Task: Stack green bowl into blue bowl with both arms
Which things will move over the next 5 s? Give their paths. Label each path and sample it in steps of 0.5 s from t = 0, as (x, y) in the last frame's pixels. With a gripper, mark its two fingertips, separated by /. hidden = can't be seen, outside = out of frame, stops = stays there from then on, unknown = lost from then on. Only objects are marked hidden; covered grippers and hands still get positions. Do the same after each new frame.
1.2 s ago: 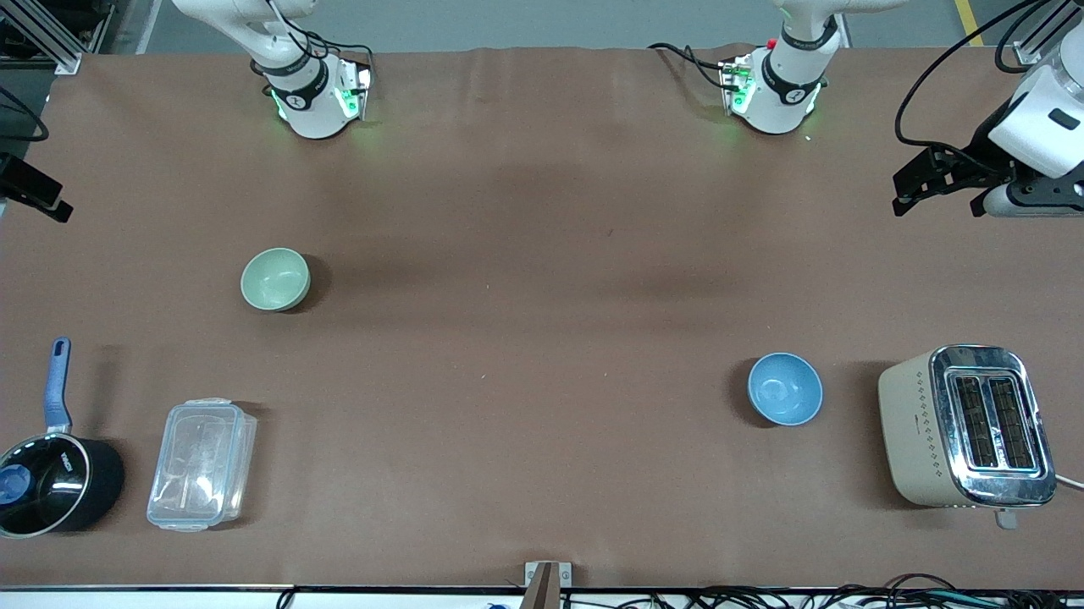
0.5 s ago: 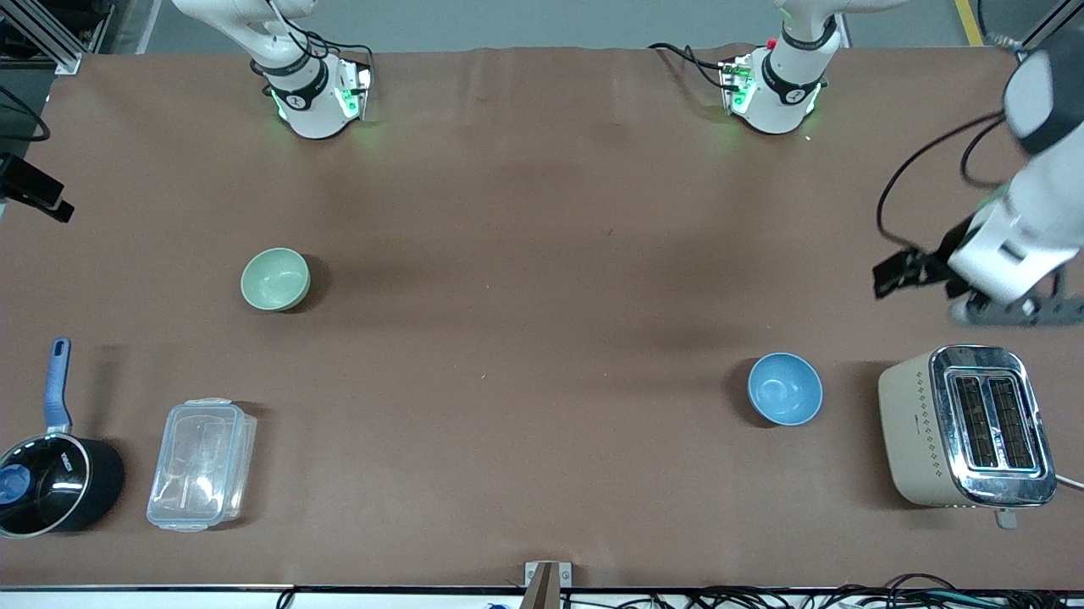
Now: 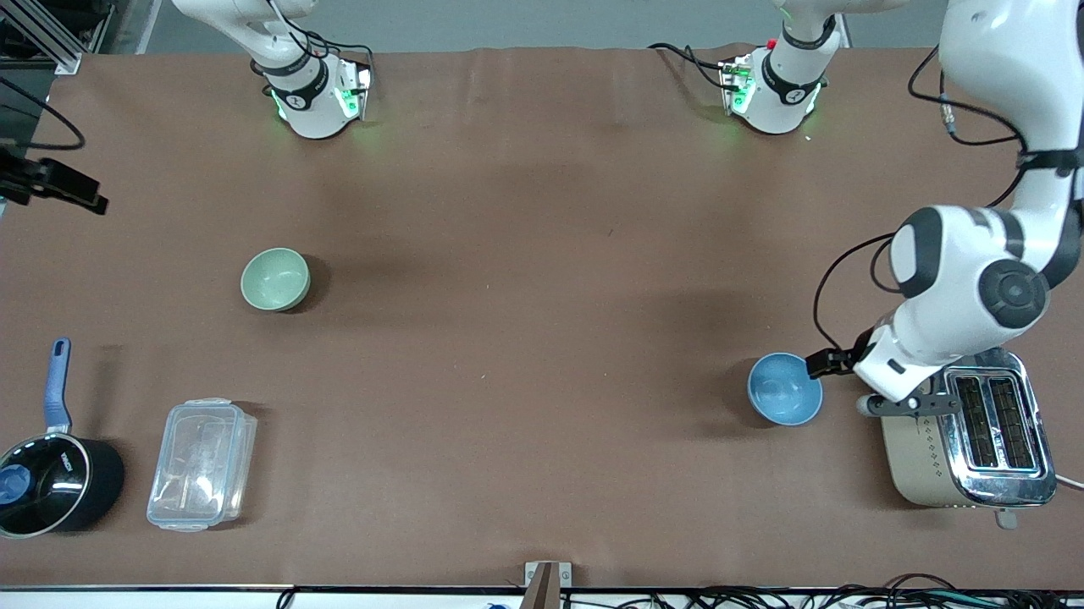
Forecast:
green bowl: (274, 279) (274, 279) (274, 279) (274, 280) (271, 286) (321, 287) (378, 291) (459, 302) (523, 312) (519, 314) (515, 317)
blue bowl: (784, 389) (784, 389) (747, 391) (685, 385) (536, 330) (524, 325) (515, 321) stops
robot's left gripper: (812, 375)/(864, 374) (792, 393)/(833, 391) (804, 394)/(810, 393) (715, 387)/(717, 387) (565, 324)/(567, 324) (539, 319)/(546, 318) (577, 368)/(618, 358) (709, 378)/(766, 362) (836, 307)/(906, 300) (895, 242)/(971, 244) (897, 220)/(970, 222)
robot's right gripper: (32, 198)/(101, 207) (154, 268)/(207, 273) (211, 290)/(256, 293) (222, 293)/(258, 295) (241, 289)/(245, 289) (224, 280)/(227, 280) (370, 281)/(372, 282) (484, 286)/(487, 287) (491, 297)/(493, 298) stops

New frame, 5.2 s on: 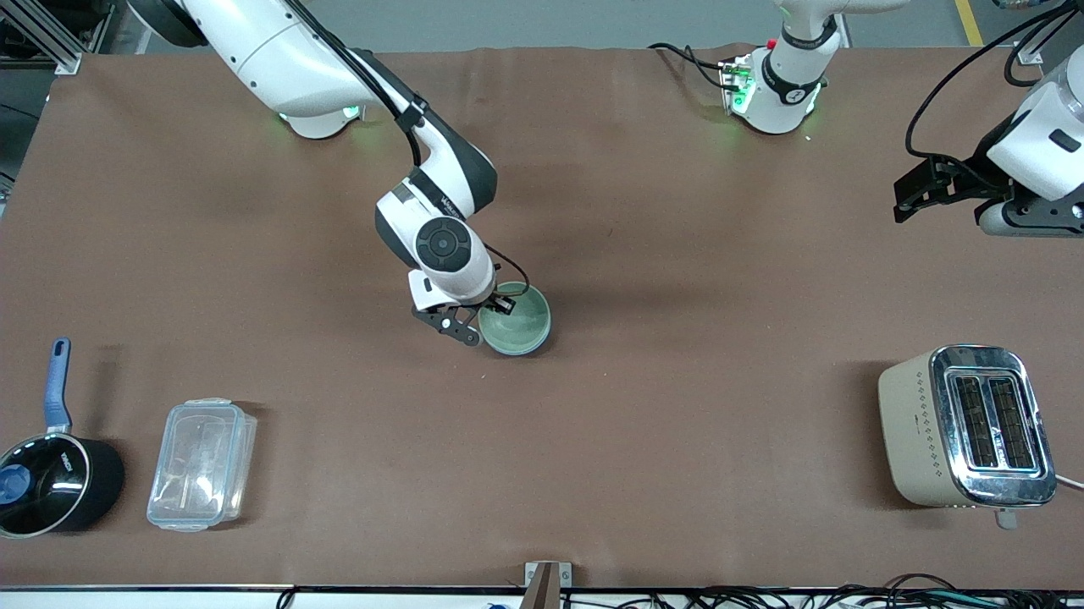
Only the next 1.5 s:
robot's right gripper: (479, 299)/(491, 305) (335, 299)/(385, 319) (96, 257)/(166, 271) outside/(48, 214)

